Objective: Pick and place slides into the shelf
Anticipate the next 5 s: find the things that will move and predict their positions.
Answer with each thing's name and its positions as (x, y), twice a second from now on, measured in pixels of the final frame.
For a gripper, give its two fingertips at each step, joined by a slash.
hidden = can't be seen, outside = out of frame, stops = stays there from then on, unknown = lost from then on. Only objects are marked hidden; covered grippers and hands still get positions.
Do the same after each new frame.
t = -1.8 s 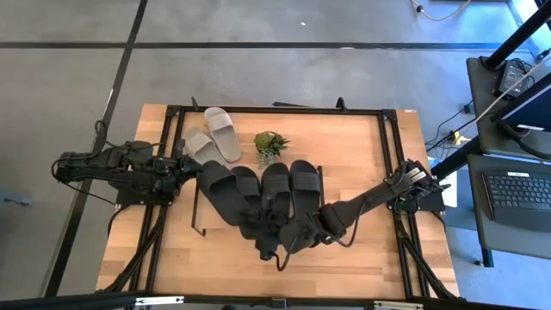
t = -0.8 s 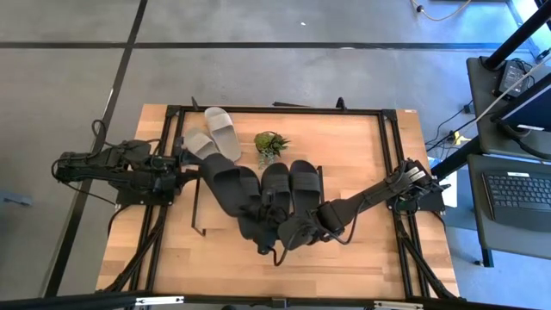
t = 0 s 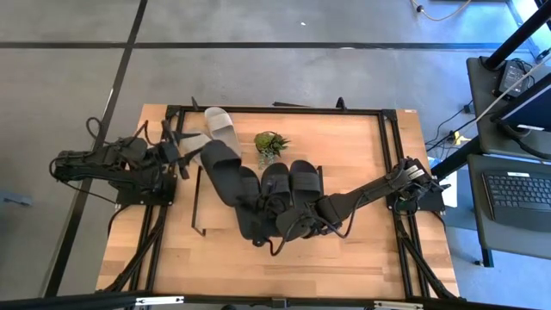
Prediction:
black slide sandal: (226, 175) (223, 185) (221, 187) (220, 187) (220, 187) (220, 186) (220, 189) (218, 189) stops
robot's left gripper: (202, 134)/(206, 145) (201, 138)/(204, 150) (215, 147)/(216, 159) (216, 153)/(216, 166) (216, 157)/(215, 170) (215, 158)/(215, 170) (215, 158)/(215, 170) (215, 159)/(214, 171) (212, 156)/(211, 168) (205, 177)/(200, 189) (228, 189)/(224, 201)
robot's right gripper: (236, 201)/(236, 197) (234, 207)/(234, 203) (232, 211)/(232, 207) (231, 210)/(231, 206) (229, 207)/(229, 203) (227, 208)/(228, 202) (226, 215)/(226, 204) (223, 216)/(223, 205) (237, 207)/(237, 195) (255, 205)/(254, 194) (279, 194)/(279, 183)

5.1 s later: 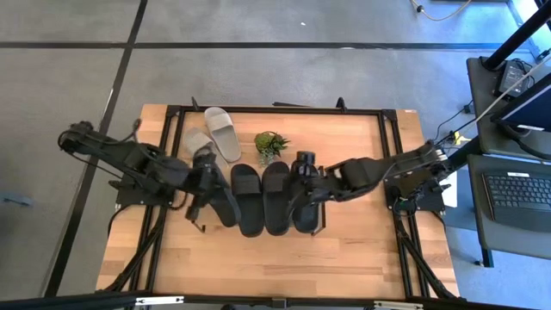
robot's left gripper: (232, 189)/(229, 202) (246, 205)/(244, 218) (226, 209)/(228, 222) (223, 215)/(226, 227) (222, 225)/(225, 238) (225, 220)/(225, 233) (208, 202)/(208, 215) (208, 191)/(209, 203) (210, 185)/(212, 197) stops
robot's right gripper: (284, 191)/(284, 179) (306, 177)/(309, 166) (311, 180)/(313, 169) (311, 180)/(313, 169) (311, 180)/(313, 169) (311, 180)/(313, 169) (310, 180)/(312, 169) stops

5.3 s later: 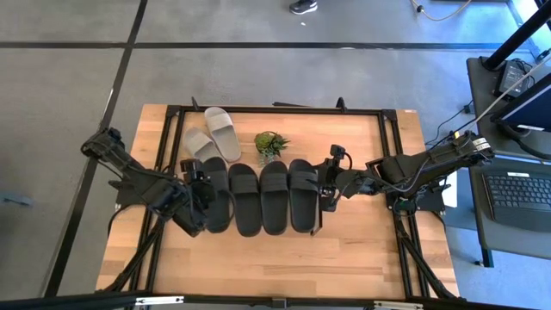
robot's left gripper: (210, 181)/(212, 192) (211, 173)/(212, 184) (213, 172)/(215, 183) (210, 150)/(216, 161) (201, 126)/(208, 136) (209, 104)/(215, 114) (214, 120)/(217, 129) (216, 132)/(219, 141) (221, 138)/(224, 148) (222, 151)/(224, 161) (221, 160)/(222, 170)
robot's right gripper: (306, 179)/(308, 169) (306, 179)/(309, 169) (306, 179)/(308, 169) (306, 180)/(308, 169) (312, 152)/(315, 142) (317, 111)/(321, 101) (323, 102)/(327, 95) stops

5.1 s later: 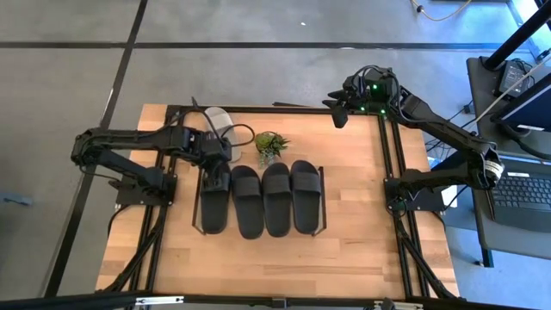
robot's left gripper: (221, 161)/(222, 171) (221, 164)/(223, 174) (218, 162)/(219, 173) (249, 187)/(248, 199) (269, 247)/(266, 259) (264, 256)/(263, 267) (259, 251)/(260, 263) (252, 237)/(253, 250) (261, 244)/(262, 257) stops

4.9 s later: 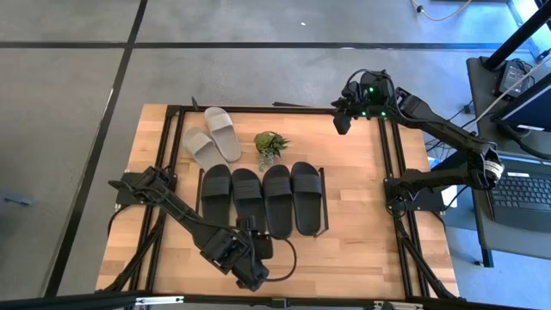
robot's left gripper: (260, 244)/(261, 257) (250, 240)/(252, 252) (247, 242)/(249, 255) (244, 223)/(249, 235) (239, 161)/(244, 174) (224, 117)/(227, 129) (232, 111)/(233, 121) (229, 114)/(228, 121) (226, 117)/(225, 124) stops
robot's right gripper: (326, 111)/(331, 105) (326, 111)/(331, 105) (326, 111)/(331, 105) (326, 111)/(331, 105) (326, 111)/(330, 105) (326, 111)/(330, 105) (316, 129)/(319, 120) (308, 144)/(311, 136) (302, 150)/(305, 142) (301, 157)/(303, 148) (299, 158)/(301, 149)

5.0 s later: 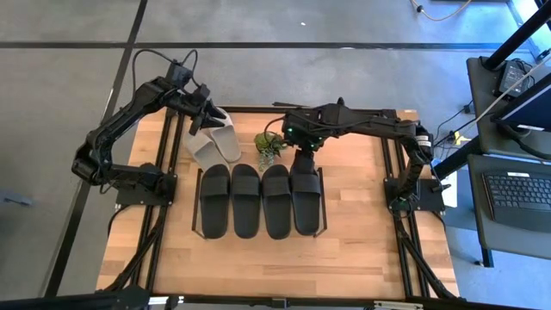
black slide sandal: (305, 198) (305, 198) (306, 200) (307, 204) (307, 207) stops
robot's left gripper: (226, 118)/(225, 125) (226, 118)/(225, 125) (226, 119)/(224, 126) (226, 119)/(224, 126) (225, 120)/(224, 127) (225, 120)/(224, 127) (224, 119)/(224, 125) (219, 114)/(221, 120) (216, 108)/(219, 117) (221, 122)/(223, 130) (219, 124)/(221, 132)
robot's right gripper: (299, 158)/(301, 149) (294, 159)/(295, 150) (295, 162)/(296, 154) (299, 166)/(301, 157) (299, 171)/(301, 162) (299, 172)/(300, 163) (301, 151)/(304, 142) (313, 118)/(317, 109) (321, 88)/(326, 81) (327, 75)/(332, 67) (328, 73)/(333, 65)

